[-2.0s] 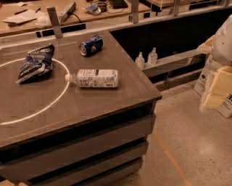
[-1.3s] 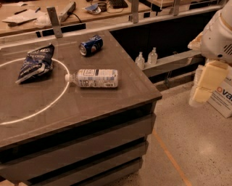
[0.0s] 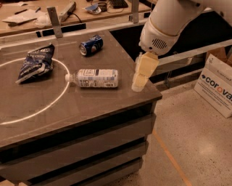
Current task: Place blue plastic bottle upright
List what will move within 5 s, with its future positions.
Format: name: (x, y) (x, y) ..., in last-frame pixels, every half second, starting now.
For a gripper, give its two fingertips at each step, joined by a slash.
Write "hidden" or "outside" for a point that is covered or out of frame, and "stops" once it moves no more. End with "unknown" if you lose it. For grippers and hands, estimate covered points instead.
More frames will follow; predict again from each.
clear plastic bottle with blue-white label: (93, 78) (93, 78) (93, 78) (93, 78) (93, 78) (93, 78) (94, 77) (95, 69) (97, 59) (105, 51) (105, 52)
robot gripper with yellow fingers: (136, 90)/(141, 45) (116, 95)/(119, 52) (101, 98)/(104, 57) (92, 98)/(94, 60) (90, 94)/(92, 61) (89, 92)/(91, 63) (88, 88)/(90, 71) (90, 79)/(92, 63) (91, 67)/(94, 52) (99, 60)/(101, 42) (100, 62)/(101, 43)

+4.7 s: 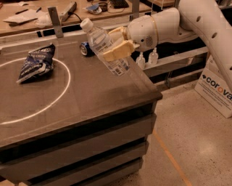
clear plastic bottle with blue-white label: (106, 48) (104, 54) (102, 57) (101, 59) (100, 61) (100, 65) (99, 69) (99, 68) (106, 71) (114, 75) (115, 78)
robot gripper with yellow fingers: (100, 58)/(101, 39) (99, 63)/(101, 45) (98, 67)/(100, 48) (97, 69)/(100, 50) (96, 70)/(99, 52) (95, 74)/(98, 55) (94, 77)/(97, 58) (94, 77)/(97, 59) (105, 85)/(102, 56) (119, 94)/(110, 53) (120, 92)/(111, 55)

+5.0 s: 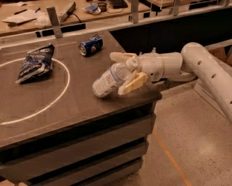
clear plastic bottle with blue-white label: (115, 78) (112, 76) (109, 74) (102, 64) (96, 51) (94, 45) (93, 50) (91, 53) (90, 55) (91, 58) (93, 61)
robot gripper with yellow fingers: (120, 92)/(111, 55) (114, 86)/(108, 58) (108, 81)/(104, 62) (100, 68)/(97, 52) (95, 54)/(94, 39) (92, 45)/(93, 32) (89, 48)/(90, 36) (85, 52)/(86, 40) (84, 57)/(86, 41) (87, 62)/(88, 42) (91, 68)/(90, 44)

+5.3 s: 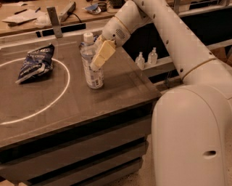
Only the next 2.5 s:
robot gripper with yellow fingers: (93, 69)/(92, 39) (84, 59)/(84, 33) (82, 54)/(86, 29) (101, 52)/(102, 26) (117, 51)/(118, 21) (127, 50)/(129, 17)

